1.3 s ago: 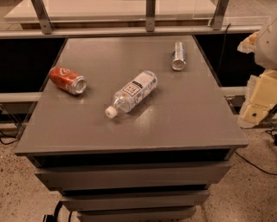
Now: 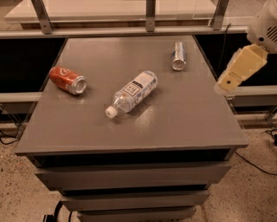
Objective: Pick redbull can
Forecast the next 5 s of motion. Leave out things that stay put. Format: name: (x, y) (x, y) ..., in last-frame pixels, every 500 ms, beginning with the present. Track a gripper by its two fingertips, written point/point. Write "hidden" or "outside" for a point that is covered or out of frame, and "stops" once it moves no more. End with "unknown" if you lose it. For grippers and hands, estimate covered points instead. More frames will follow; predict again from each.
robot gripper with yellow fingers: (219, 91)/(235, 56) (206, 65)/(228, 41) (190, 52)/(220, 35) (176, 46)/(216, 33) (171, 42)/(220, 32) (162, 40)/(217, 34) (149, 39)/(203, 44) (145, 44)/(197, 48) (147, 47)/(197, 51) (151, 50)/(199, 54) (155, 52)/(202, 56)

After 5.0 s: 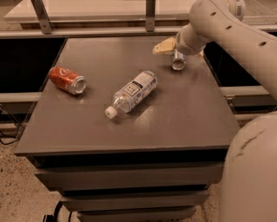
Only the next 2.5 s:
silver and blue Red Bull can: (179, 56) (179, 56) (179, 56) (181, 48) (183, 37) (187, 27)
robot gripper with yellow fingers: (155, 52)/(202, 56) (162, 55)/(195, 57) (169, 58)/(188, 58) (172, 50)/(190, 48) (175, 38)/(190, 35) (178, 29)/(194, 25)

